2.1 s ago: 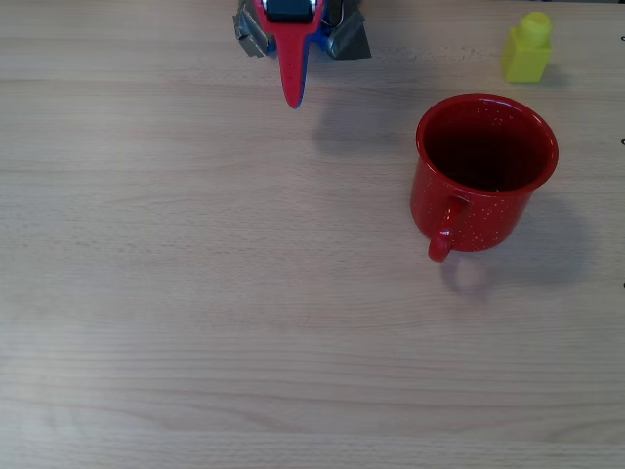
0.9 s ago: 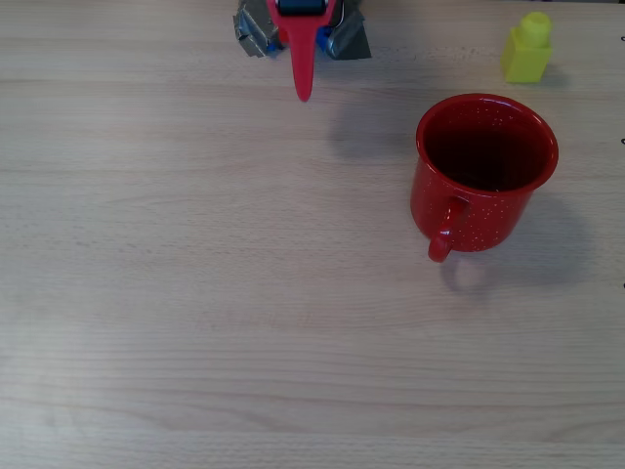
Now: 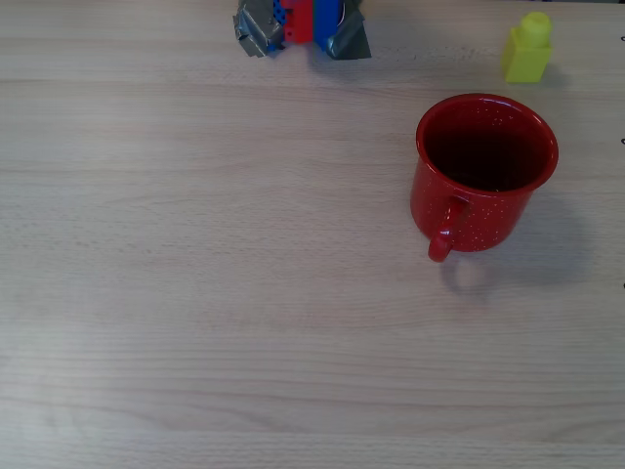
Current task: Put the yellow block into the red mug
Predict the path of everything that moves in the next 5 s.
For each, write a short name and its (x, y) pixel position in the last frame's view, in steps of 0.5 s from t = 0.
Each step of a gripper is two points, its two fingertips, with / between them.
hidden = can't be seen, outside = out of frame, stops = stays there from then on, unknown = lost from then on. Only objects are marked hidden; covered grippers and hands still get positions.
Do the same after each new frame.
red and blue gripper: outside outside outside outside outside (565, 31)/(529, 3) (553, 56)/(514, 15) (549, 72)/(514, 26) (539, 74)/(513, 30) (530, 76)/(512, 33) (524, 73)/(511, 32)

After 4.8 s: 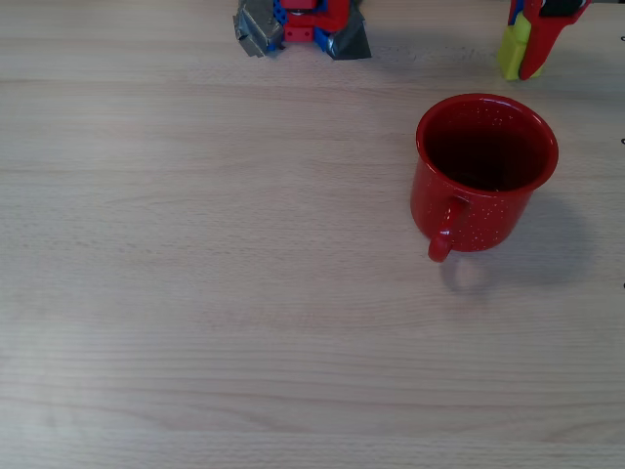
yellow block: (522, 48) (524, 37) (525, 26) (524, 16) (510, 8) (491, 22) (490, 67) (487, 108) (478, 133) (469, 157) (456, 181)
red and blue gripper: (524, 77)/(511, 35) (524, 67)/(512, 26) (524, 57)/(512, 17) (529, 45)/(513, 7) (522, 31)/(502, 0) (505, 44)/(481, 18) (504, 99)/(475, 64) (503, 145)/(469, 102) (506, 155)/(465, 111) (509, 165)/(461, 120) (489, 154)/(458, 126)

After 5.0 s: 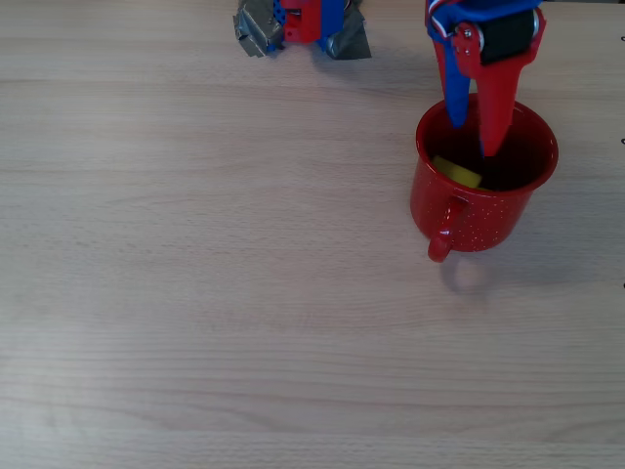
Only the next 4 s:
red and blue gripper: (489, 154)/(458, 126) (453, 127)/(443, 121) (401, 94)/(395, 97) (343, 67)/(340, 73) (284, 41)/(285, 48) (288, 79)/(288, 84) (293, 107)/(293, 109) (297, 111)/(297, 113) (297, 111)/(297, 113)

